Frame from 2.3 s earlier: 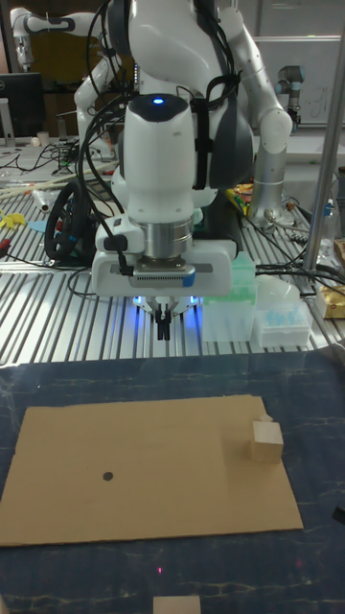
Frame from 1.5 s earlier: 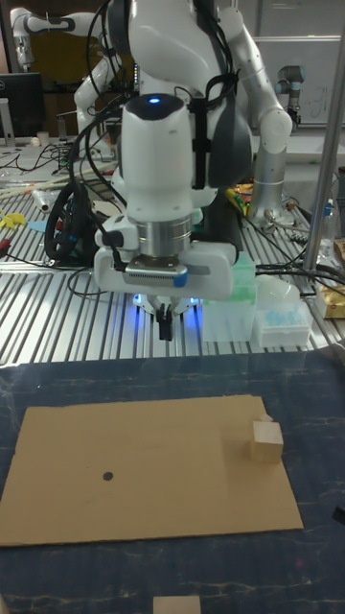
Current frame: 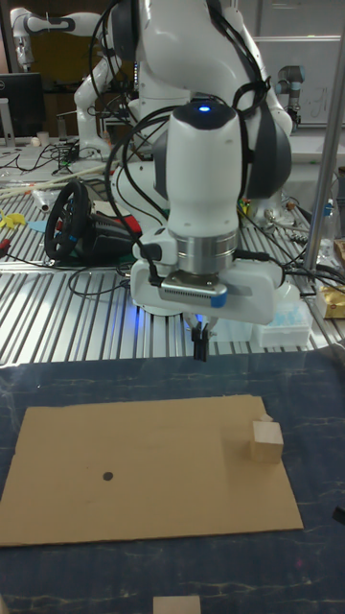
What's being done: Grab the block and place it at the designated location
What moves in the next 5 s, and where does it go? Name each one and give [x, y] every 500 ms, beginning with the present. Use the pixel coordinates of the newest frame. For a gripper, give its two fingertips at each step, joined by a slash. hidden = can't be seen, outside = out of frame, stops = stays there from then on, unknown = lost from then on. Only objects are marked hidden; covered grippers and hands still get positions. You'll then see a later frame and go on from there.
robot gripper: [197, 359]/[204, 361] [198, 359]/[205, 361] [202, 362]/[209, 363] [218, 373]/[225, 375] [234, 385]/[241, 386] [245, 393]/[252, 394] [254, 400]/[261, 402] [264, 407]/[270, 409] [261, 406]/[268, 407] [262, 405]/[269, 406] [263, 408]/[269, 409]

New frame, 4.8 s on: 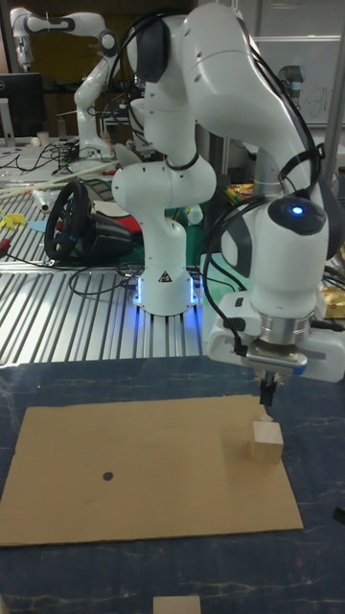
robot gripper: [263, 404]/[269, 406] [263, 413]/[270, 415] [264, 422]/[271, 424] [265, 429]/[272, 431] [256, 428]/[281, 433] [248, 427]/[290, 435] [244, 427]/[294, 436] [242, 427]/[298, 438] [244, 429]/[296, 438] [246, 430]/[294, 439] [248, 432]/[293, 440]

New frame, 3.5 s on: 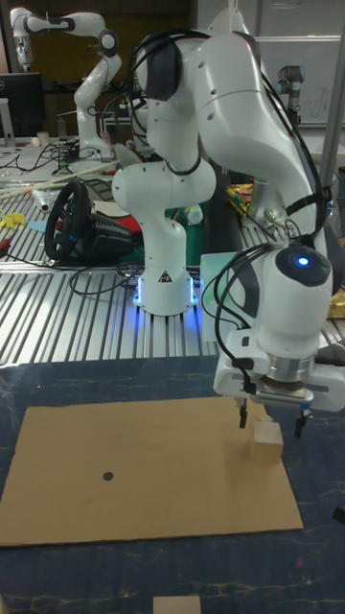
large wooden block: [267, 442] [268, 442] [269, 443] [269, 443] [270, 443] [270, 444] [271, 444] [268, 442] [260, 436] [253, 430] [242, 429]
robot gripper: [242, 427]/[298, 438] [244, 429]/[296, 438] [246, 430]/[294, 439] [248, 432]/[293, 440] [250, 434]/[291, 441] [251, 435]/[290, 442] [253, 437]/[288, 442] [251, 435]/[284, 441] [243, 429]/[277, 435] [235, 423]/[270, 429] [224, 422]/[259, 428]

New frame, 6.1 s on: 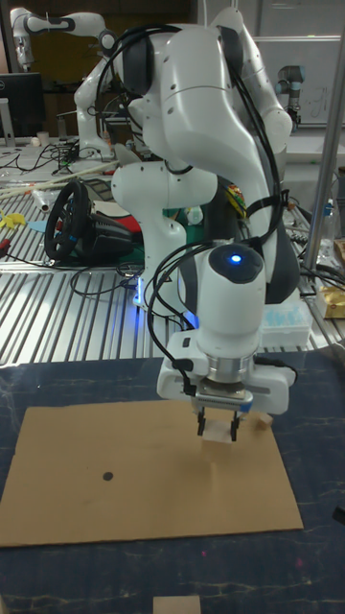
large wooden block: [217, 441] [216, 442] [207, 441] [191, 439] [176, 438] [154, 443] [127, 450] [116, 456] [108, 462] [104, 466] [106, 467]
robot gripper: [200, 435]/[234, 441] [200, 434]/[233, 442] [190, 433]/[224, 441] [176, 431]/[209, 440] [161, 429]/[194, 438] [138, 436]/[172, 443] [111, 445]/[145, 448] [99, 452]/[134, 454] [91, 458]/[126, 459] [85, 462]/[122, 462] [83, 462]/[125, 463]

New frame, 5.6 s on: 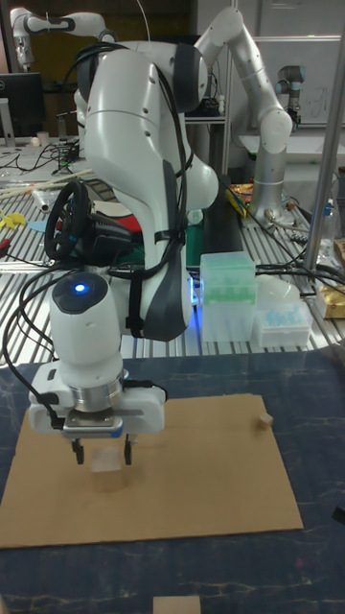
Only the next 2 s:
robot gripper: [80, 463]/[128, 464] [78, 463]/[131, 464] [79, 451]/[135, 452] [84, 431]/[141, 433] [87, 419]/[144, 421]

